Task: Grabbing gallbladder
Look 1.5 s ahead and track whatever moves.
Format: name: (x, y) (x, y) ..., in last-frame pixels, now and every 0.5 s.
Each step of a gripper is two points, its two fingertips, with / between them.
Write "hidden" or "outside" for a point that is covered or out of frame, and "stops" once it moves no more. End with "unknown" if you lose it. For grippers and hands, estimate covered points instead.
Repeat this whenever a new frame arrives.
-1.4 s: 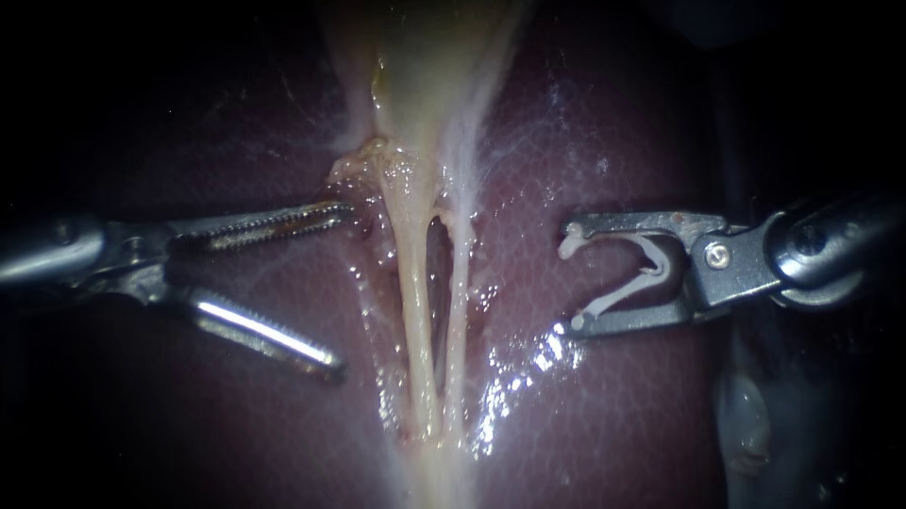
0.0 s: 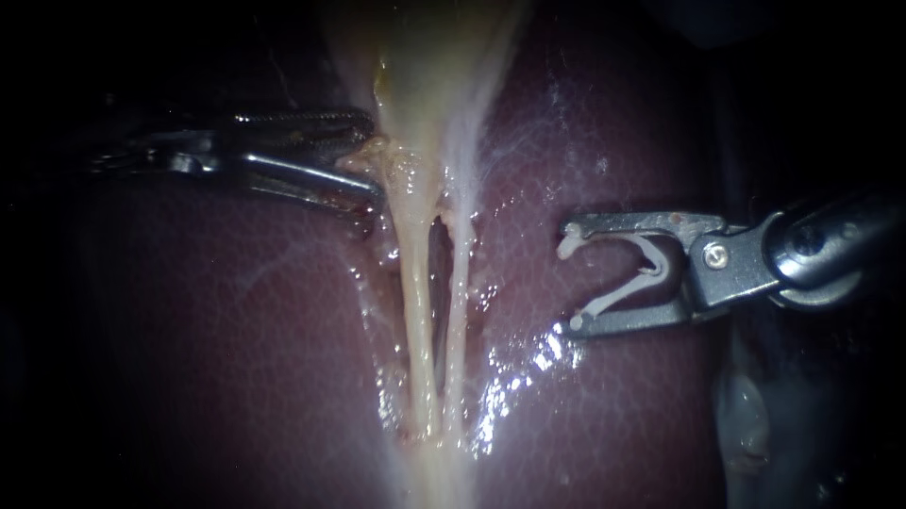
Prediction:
yellow-green gallbladder: (425, 88) (422, 86) (419, 85) (394, 68)
left gripper: (375, 123)/(384, 199) (370, 141)/(373, 185) (364, 158)/(362, 170) (310, 116)/(309, 129)

